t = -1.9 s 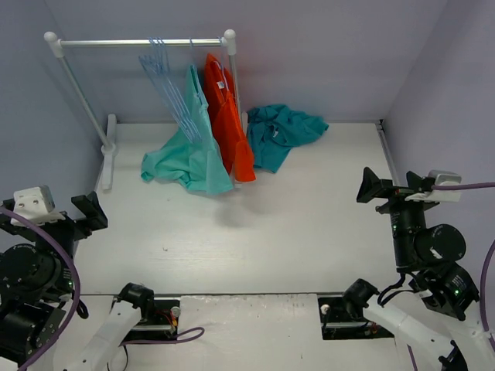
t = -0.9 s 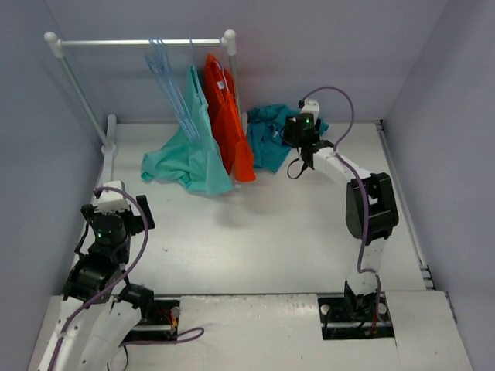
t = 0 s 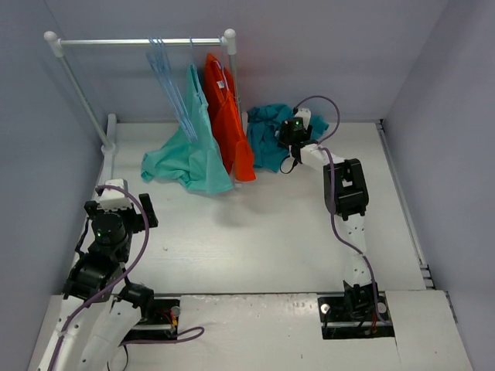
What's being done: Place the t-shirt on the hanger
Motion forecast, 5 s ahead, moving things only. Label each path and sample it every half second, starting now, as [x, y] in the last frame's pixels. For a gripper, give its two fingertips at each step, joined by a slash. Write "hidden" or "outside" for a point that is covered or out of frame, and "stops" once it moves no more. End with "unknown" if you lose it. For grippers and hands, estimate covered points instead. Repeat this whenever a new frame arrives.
dark teal t-shirt: [282, 134] [282, 134] [282, 134] [290, 139] [294, 165] [276, 181] [260, 215] [259, 220] [260, 220] [260, 220] [259, 206]
robot's left gripper: [117, 207]/[149, 202] [118, 206]/[149, 202] [119, 206]/[150, 202] [126, 205]/[157, 204] [122, 178]/[154, 181] [122, 182]/[153, 186] [165, 190]/[191, 191] [227, 205]/[252, 208] [245, 214]/[269, 217] [242, 214]/[258, 215] [241, 198]/[241, 198]
robot's right gripper: [285, 141]/[297, 143] [285, 136]/[295, 139] [292, 142]/[292, 142] [312, 106]/[312, 106] [317, 96]/[317, 96] [276, 95]/[276, 95] [284, 197]/[284, 197] [294, 204]/[294, 204] [298, 205]/[298, 205] [299, 206]/[299, 206] [303, 188]/[303, 188]

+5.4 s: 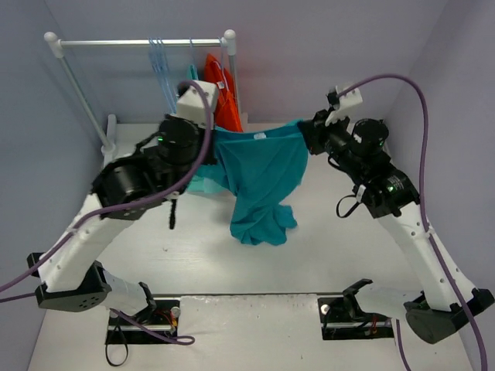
dark teal t-shirt: [257, 174] [247, 173] [256, 215] [249, 228] [248, 227] stops
robot's left gripper: [212, 131]/[212, 131] [189, 119]/[189, 119] [214, 201]/[214, 201] [223, 228]/[229, 229] [217, 202]/[239, 206] [134, 135]/[153, 130] [138, 110]/[154, 106] [146, 104]/[161, 100] [152, 107]/[167, 103] [153, 104]/[168, 100] [153, 103]/[168, 98]
robot's right gripper: [301, 122]/[301, 122] [294, 86]/[294, 86] [293, 197]/[293, 197] [294, 220]/[294, 220] [289, 208]/[289, 208] [287, 204]/[287, 204] [283, 204]/[283, 204] [283, 207]/[283, 207] stops

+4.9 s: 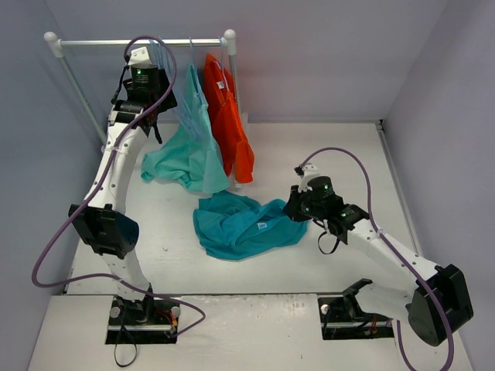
light blue wire hanger: [169, 91] [169, 91] [169, 91] [168, 92] [163, 95] [157, 97] [154, 98] [150, 99] [139, 99] [123, 100] [115, 122]
robot's left gripper: [153, 103]/[168, 98] [155, 105]/[169, 99] [155, 103]/[169, 98] [158, 106]/[171, 100] [162, 108]/[166, 106] [157, 116]/[160, 115] [156, 121]/[158, 120] [156, 121]/[156, 121] [140, 115]/[140, 115] [126, 117]/[126, 117] [113, 142]/[113, 142]

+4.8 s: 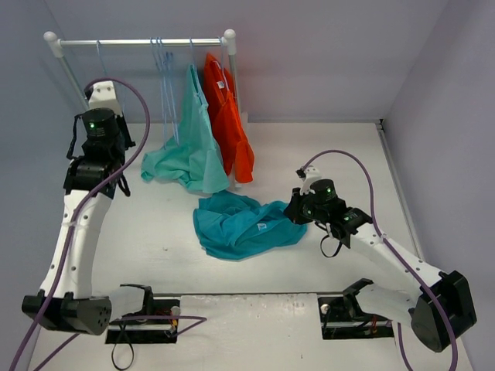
dark teal t-shirt: [246, 226] [246, 226] [246, 226] [246, 225] [247, 225] [249, 225] [252, 224] [256, 215] [264, 202] [276, 191] [282, 187]
light blue wire hanger: [114, 108] [115, 149] [142, 201] [180, 215] [208, 217] [228, 212] [246, 205] [263, 194] [277, 169] [286, 159] [289, 158]
robot's left gripper: [118, 129]/[118, 129] [113, 169]/[113, 169] [136, 214]/[136, 214] [160, 232]/[160, 232] [180, 234]/[180, 234] [195, 224]/[195, 224] [213, 217]/[213, 217] [236, 212]/[236, 212] [244, 195]/[244, 195] [259, 179]/[259, 179] [258, 185]/[258, 185]
robot's right gripper: [285, 213]/[285, 213] [286, 213]/[286, 213] [287, 212]/[287, 212] [287, 210]/[287, 210] [285, 202]/[285, 202] [285, 199]/[285, 199] [282, 198]/[282, 198] [281, 181]/[281, 181] [283, 154]/[283, 154] [278, 142]/[278, 142] [275, 154]/[287, 145]

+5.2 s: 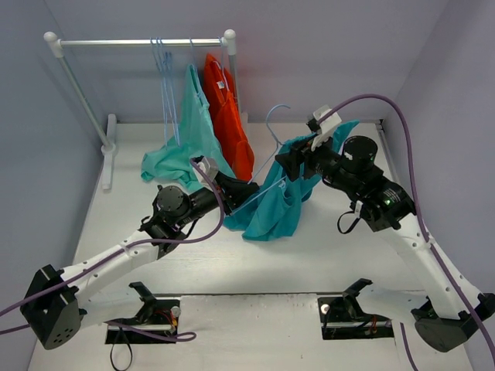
dark teal t-shirt: [282, 188] [285, 194] [285, 198] [285, 202] [285, 204] [285, 203] [286, 203] [288, 200] [289, 197] stops
light blue wire hanger: [287, 160] [285, 171] [285, 179] [286, 182] [286, 184] [289, 179] [288, 179] [286, 171] [289, 160] [290, 156] [291, 155]
robot's left gripper: [257, 186]/[257, 186] [255, 192]/[255, 192] [253, 198]/[253, 198] [251, 199]/[251, 199] [250, 193]/[250, 193] [253, 189]/[253, 189] [253, 187]/[253, 187] [201, 147]/[216, 157] [225, 181]/[240, 182] [254, 202]/[271, 201] [265, 197]/[282, 195]
robot's right gripper: [278, 154]/[292, 145] [293, 156]/[308, 145] [301, 161]/[313, 149] [299, 166]/[302, 163] [301, 166]/[302, 165] [299, 162]/[301, 160] [295, 162]/[295, 162] [295, 163]/[295, 163] [301, 148]/[301, 147] stops

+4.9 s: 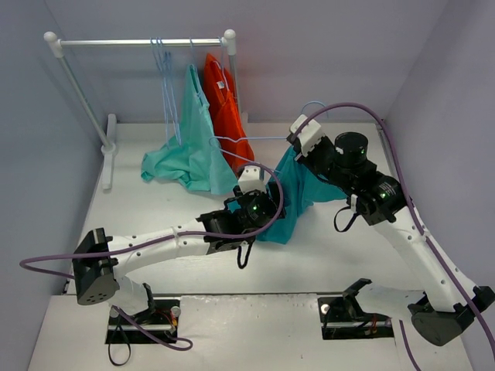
dark teal t-shirt: [289, 195] [292, 194] [290, 196] [290, 196] [290, 196] [291, 196] [292, 199] [281, 198] [271, 192] [271, 196] [261, 191]
light blue wire hanger: [290, 155] [292, 155] [291, 157] [291, 157] [291, 157] [292, 158] [294, 162] [296, 173] [292, 179] [285, 178] [271, 170]
robot's left gripper: [263, 199]/[280, 198] [266, 198]/[282, 196] [265, 195]/[282, 195] [264, 201]/[281, 201] [268, 201]/[284, 201] [266, 203]/[283, 203] [245, 205]/[261, 204] [220, 185]/[225, 185] [201, 158]/[201, 158] [219, 165]/[219, 165] [220, 157]/[220, 157]
robot's right gripper: [300, 145]/[300, 145] [301, 145]/[302, 144] [301, 147]/[301, 147] [301, 147]/[301, 147] [301, 147]/[301, 147] [302, 148]/[302, 148] [304, 152]/[304, 152] [308, 163]/[308, 163] [304, 169]/[304, 168] [297, 168]/[297, 168] [280, 154]/[280, 154]

